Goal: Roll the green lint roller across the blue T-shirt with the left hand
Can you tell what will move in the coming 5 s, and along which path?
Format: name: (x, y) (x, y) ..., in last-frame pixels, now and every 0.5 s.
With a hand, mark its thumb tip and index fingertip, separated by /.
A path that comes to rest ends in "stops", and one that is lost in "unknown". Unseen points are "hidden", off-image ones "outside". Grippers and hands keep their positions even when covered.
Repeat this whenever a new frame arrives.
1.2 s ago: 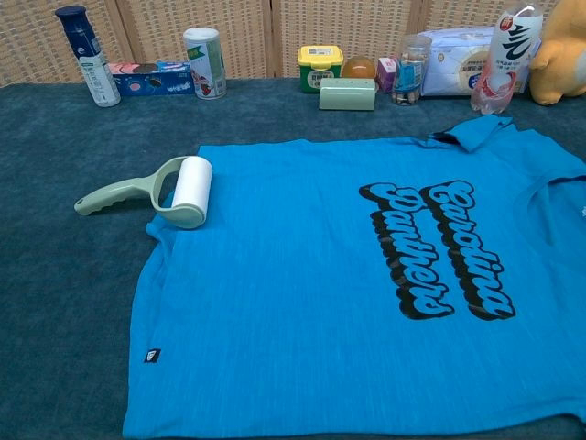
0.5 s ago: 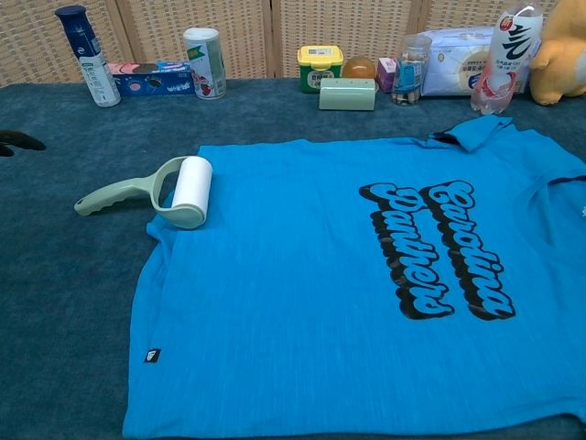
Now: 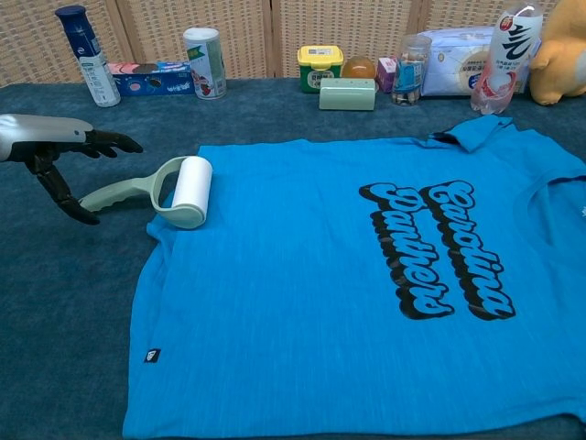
green lint roller: (159, 192) (161, 195) (160, 196) (163, 186) (174, 182) (187, 170) (215, 164) (211, 165) (221, 172) (258, 179) (299, 186)
five-fingered robot hand: (98, 222)/(142, 150) (121, 235)/(163, 169) (134, 232)/(159, 177) (146, 199)/(154, 167) (152, 180)/(159, 160) (166, 164)/(174, 143) (195, 154)/(204, 135) (190, 156)/(200, 136) (201, 164)/(208, 147) (236, 171)/(242, 153) (275, 178)/(281, 159)

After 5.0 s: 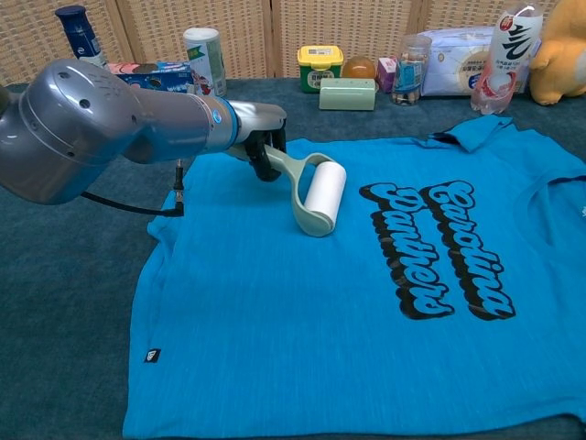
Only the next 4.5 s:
green lint roller: (299, 186) (339, 194) (376, 205) (385, 209) (338, 198) (285, 178) (261, 175) (224, 177) (186, 170) (143, 178)
five-fingered robot hand: (275, 178)/(281, 159) (312, 188)/(318, 168) (346, 199)/(353, 177) (353, 203)/(359, 179) (307, 197)/(312, 172) (256, 176)/(261, 153) (232, 172)/(238, 150) (196, 174)/(204, 152) (158, 166)/(166, 143) (110, 178)/(143, 125)

